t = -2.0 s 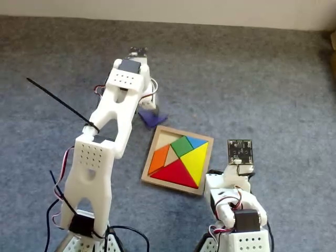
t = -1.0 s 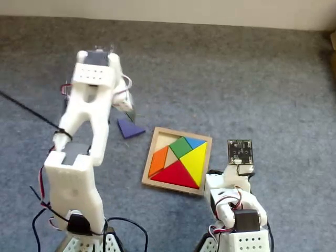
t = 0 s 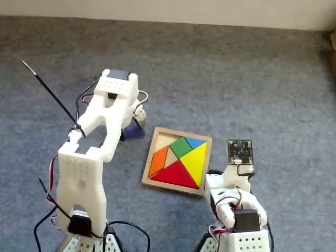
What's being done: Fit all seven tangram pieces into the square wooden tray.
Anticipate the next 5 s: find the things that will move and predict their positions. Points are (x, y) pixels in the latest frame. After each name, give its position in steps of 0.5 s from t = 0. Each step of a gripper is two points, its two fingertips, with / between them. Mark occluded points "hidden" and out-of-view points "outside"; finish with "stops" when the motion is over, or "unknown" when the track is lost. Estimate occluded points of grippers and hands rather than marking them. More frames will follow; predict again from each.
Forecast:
purple triangle tangram piece: (130, 129) (128, 127) (126, 124) (134, 127) (149, 133) (164, 140) stops
left gripper: (143, 131)/(123, 140) (140, 130)/(121, 136) (137, 129)/(118, 132) (144, 131)/(128, 132) (156, 137)/(146, 135) (169, 142)/(165, 138) (163, 144)/(160, 140) (159, 144)/(156, 140) (158, 138)/(155, 134) (150, 133)/(147, 130) (121, 142)/(116, 140)

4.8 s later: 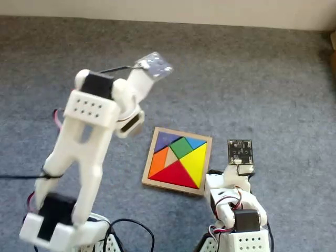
left gripper: (134, 136)/(130, 133) (101, 152)/(96, 150) (98, 163)/(93, 161) (95, 174)/(90, 173) (99, 181)/(94, 180) stops

